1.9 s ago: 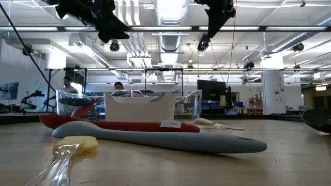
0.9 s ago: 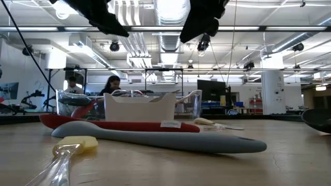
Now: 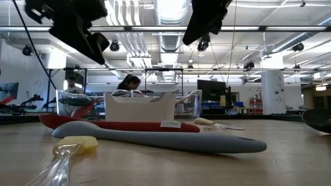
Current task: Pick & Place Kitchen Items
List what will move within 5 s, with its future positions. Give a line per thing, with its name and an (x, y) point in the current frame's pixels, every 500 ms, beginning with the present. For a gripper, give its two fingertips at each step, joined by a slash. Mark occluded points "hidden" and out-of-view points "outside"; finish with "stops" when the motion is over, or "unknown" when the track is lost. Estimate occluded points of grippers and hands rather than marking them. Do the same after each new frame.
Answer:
yellow silicone brush with clear handle: (64, 158) (64, 158) (64, 158) (59, 158) (53, 157) (72, 157) (101, 163) (99, 162) (81, 158) (70, 155) (70, 155)
robot's left gripper: (102, 63)/(92, 56) (87, 65)/(62, 52) (73, 114)/(33, 109) (87, 127)/(41, 128) (104, 131)/(61, 137) (90, 138)/(45, 143) (85, 139)/(40, 141) (87, 137)/(51, 139) (101, 135)/(72, 141) (61, 117)/(13, 116) (123, 108)/(82, 123)
robot's right gripper: (185, 42)/(186, 43) (186, 41)/(186, 42) (184, 35)/(184, 37) (183, 33)/(184, 34) (183, 33)/(184, 34) (184, 32)/(184, 34) (180, 24)/(181, 27) outside outside outside outside

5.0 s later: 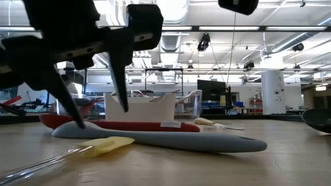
yellow silicone brush with clear handle: (70, 155) (69, 155) (62, 138) (51, 112) (57, 79) (134, 22) (150, 35) (159, 70) (167, 95) hidden hidden
robot's left gripper: (123, 108)/(82, 123) (117, 135)/(79, 144) (112, 155)/(78, 160) (84, 140)/(77, 140) (59, 84)/(53, 84) (136, 28)/(135, 28) (148, 40)/(148, 40) (159, 76)/(159, 75) (156, 100)/(157, 99) (151, 105)/(152, 105) (151, 96)/(154, 95)
robot's right gripper: outside outside outside outside outside (197, 2)/(198, 4) (192, 20)/(194, 20) (199, 14)/(200, 14) (207, 19)/(208, 19) stops

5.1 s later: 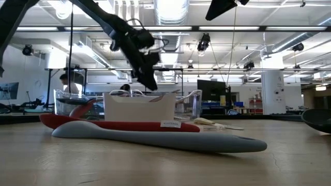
thin gray knife: hidden hidden hidden hidden hidden hidden hidden hidden hidden (293, 22) (243, 8)
robot's left gripper: (152, 89)/(155, 88) (146, 45)/(148, 42) (140, 37)/(139, 33) (141, 39)/(140, 35) (142, 31)/(142, 28) (143, 27)/(143, 25) (143, 29)/(143, 26) (143, 30)/(142, 28) (143, 31)/(142, 29) (143, 26)/(143, 23) (144, 8)/(141, 1)
robot's right gripper: (207, 19)/(208, 20) (208, 20)/(209, 20) (207, 20)/(209, 21) (287, 20)/(289, 22) outside outside outside outside outside (269, 15)/(271, 16) outside/(223, 1)

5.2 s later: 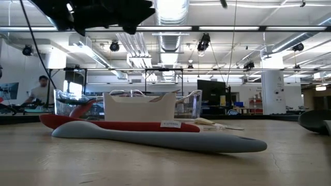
thin gray knife: (223, 2) (183, 2) (173, 2) (169, 3) (167, 5) (154, 25) (156, 64) (154, 82) (153, 99) (151, 100) (151, 100)
robot's left gripper: (155, 11)/(152, 5) outside outside outside (173, 2)/outside (152, 40)/(150, 39) (141, 82)/(139, 82) (136, 100)/(134, 100) (133, 110)/(130, 111) (136, 107)/(130, 110) (139, 78)/(133, 78)

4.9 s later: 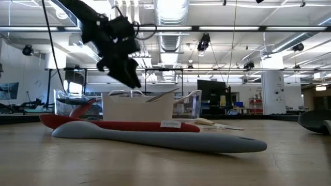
red slotted spoon: (116, 125) (116, 125) (116, 125) (116, 125) (119, 124) (123, 122) (124, 111) (123, 73) (122, 36) (121, 46) (118, 66)
robot's left gripper: (139, 86)/(133, 87) (145, 33)/(133, 21) (135, 53)/(115, 44) (123, 95)/(102, 90) (119, 122)/(98, 121) (117, 134)/(100, 135) (115, 131)/(112, 131) (118, 73)/(115, 72) (126, 37)/(125, 37) (128, 50)/(127, 50) (127, 64)/(127, 64)

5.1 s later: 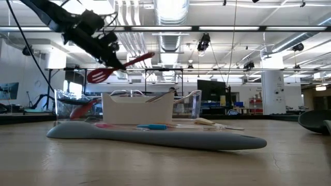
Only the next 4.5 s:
red slotted spoon: (117, 68) (104, 87) (100, 92) (97, 96) (94, 100) stops
robot's left gripper: (125, 69)/(125, 69) (111, 88)/(112, 88) (107, 95)/(108, 96) (102, 99)/(104, 101) (103, 81)/(106, 82) (111, 49)/(112, 44) (110, 15)/(106, 9) (107, 29)/(102, 26) (108, 31)/(104, 28) (106, 27)/(102, 24)
robot's right gripper: outside outside outside outside outside outside outside/(207, 2) (194, 6)/(195, 9) (175, 35)/(176, 38) (165, 86)/(166, 87)

